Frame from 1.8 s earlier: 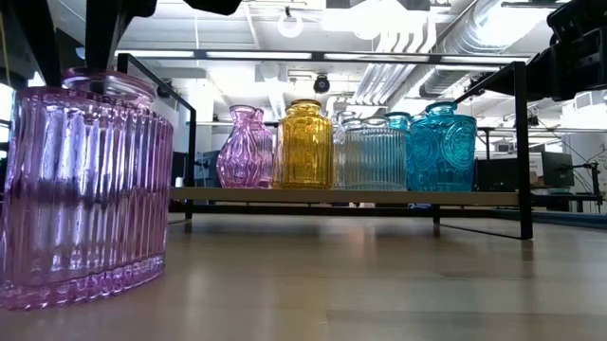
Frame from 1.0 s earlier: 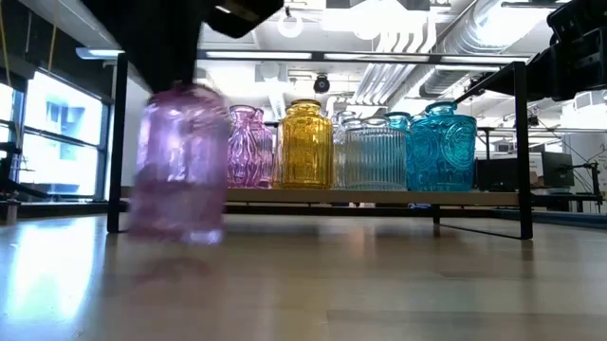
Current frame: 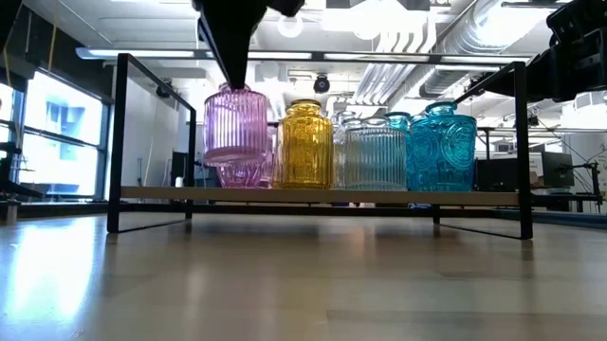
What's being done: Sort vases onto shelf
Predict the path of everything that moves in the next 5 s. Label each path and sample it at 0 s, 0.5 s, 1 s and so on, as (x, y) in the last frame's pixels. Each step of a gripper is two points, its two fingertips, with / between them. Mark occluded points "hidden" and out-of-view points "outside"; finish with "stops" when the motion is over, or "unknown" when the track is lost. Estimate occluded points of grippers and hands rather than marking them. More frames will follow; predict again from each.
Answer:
purple ribbed oval glass vase: (235, 127) (225, 148) (234, 151) (234, 152) (234, 152) (234, 152) (234, 152) (230, 154) stops
robot's left gripper: (238, 90)/(239, 90) (229, 114)/(230, 114) (239, 117)/(240, 117) (236, 118)/(241, 118) (242, 111)/(242, 110) (252, 124)/(252, 124) (261, 127)/(261, 127) (259, 132)/(259, 132) (213, 103)/(213, 103) (217, 122)/(217, 122) (214, 115)/(214, 115)

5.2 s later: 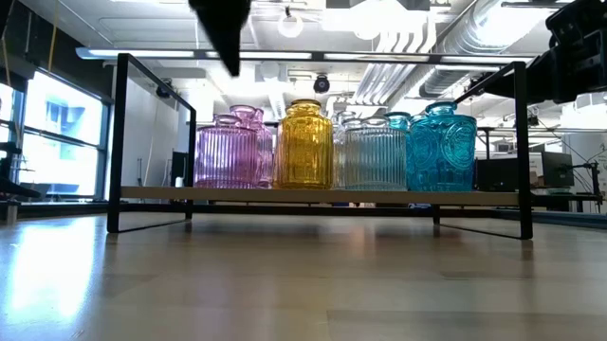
robot's left gripper: (233, 85)/(233, 85) (234, 18)/(234, 18) (228, 12)/(228, 12) (196, 23)/(196, 23) (172, 41)/(172, 41) (179, 54)/(179, 54) (167, 51)/(167, 51) (164, 73)/(164, 73) (164, 78)/(164, 78) (164, 87)/(164, 87) (164, 87)/(164, 87)
robot's right gripper: (484, 88)/(484, 88) (484, 90)/(484, 90) (482, 86)/(482, 86) (482, 85)/(482, 85) (484, 93)/(484, 93) (490, 90)/(490, 90) (487, 80)/(487, 80) (480, 78)/(480, 78) (467, 89)/(467, 89) (465, 83)/(465, 83) (460, 98)/(460, 98)

